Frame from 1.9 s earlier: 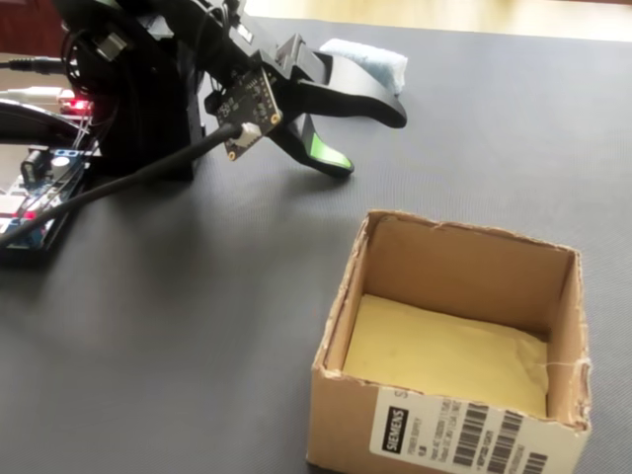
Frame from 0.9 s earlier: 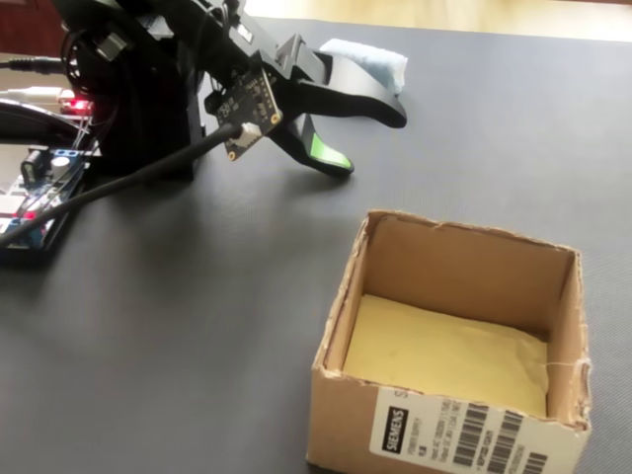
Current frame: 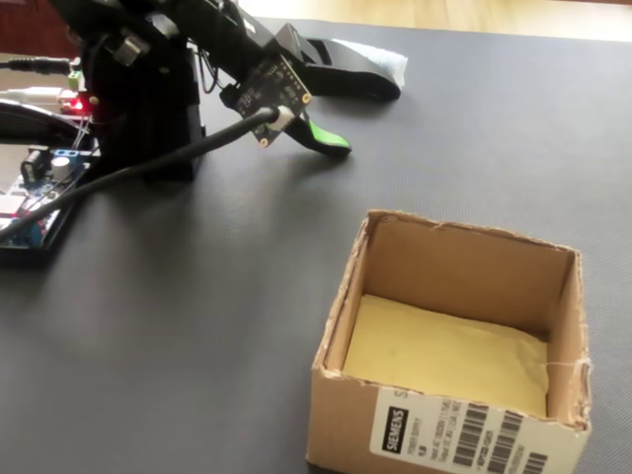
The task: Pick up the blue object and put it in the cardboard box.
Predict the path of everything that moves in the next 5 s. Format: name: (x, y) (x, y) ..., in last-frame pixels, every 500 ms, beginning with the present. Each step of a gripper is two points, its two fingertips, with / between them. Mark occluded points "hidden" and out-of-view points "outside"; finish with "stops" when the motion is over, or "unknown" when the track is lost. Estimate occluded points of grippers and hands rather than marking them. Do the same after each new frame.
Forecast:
light blue yarn spool: (362, 68) (362, 68) (362, 68) (362, 68) (362, 68) (363, 68) (364, 66) (365, 65) (367, 71) (383, 74) (423, 76)
black robot gripper: (349, 151)/(398, 95) (341, 137)/(386, 79) (334, 127)/(377, 68) (334, 118)/(382, 62) (332, 104)/(384, 53) (329, 97)/(379, 51) (336, 96)/(383, 50) (343, 91)/(384, 51) (346, 88)/(382, 55) (362, 92)/(401, 57) (399, 93)/(445, 57)

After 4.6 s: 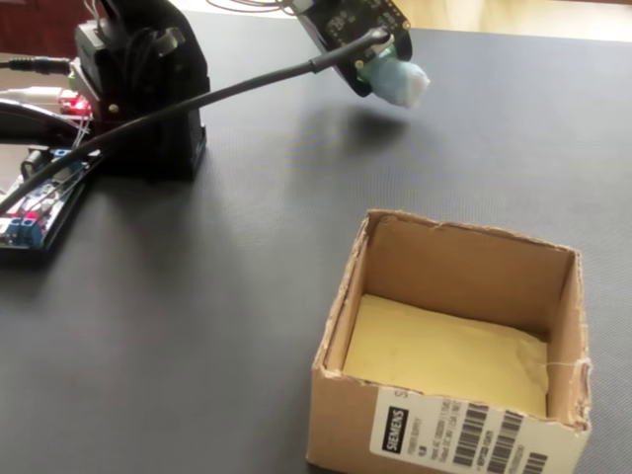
light blue yarn spool: (387, 75) (432, 76) (478, 108) (525, 141) (501, 201) (471, 252) (479, 322) (488, 362) stops
black robot gripper: (365, 93)/(406, 57) (407, 93)/(454, 57) (448, 126)/(500, 89) (489, 160)/(546, 120) (459, 210)/(521, 185) (432, 261)/(487, 246) (442, 282)/(487, 256) (456, 246)/(506, 208) (477, 155)/(529, 95) (434, 133)/(484, 69) (367, 171)/(419, 121)

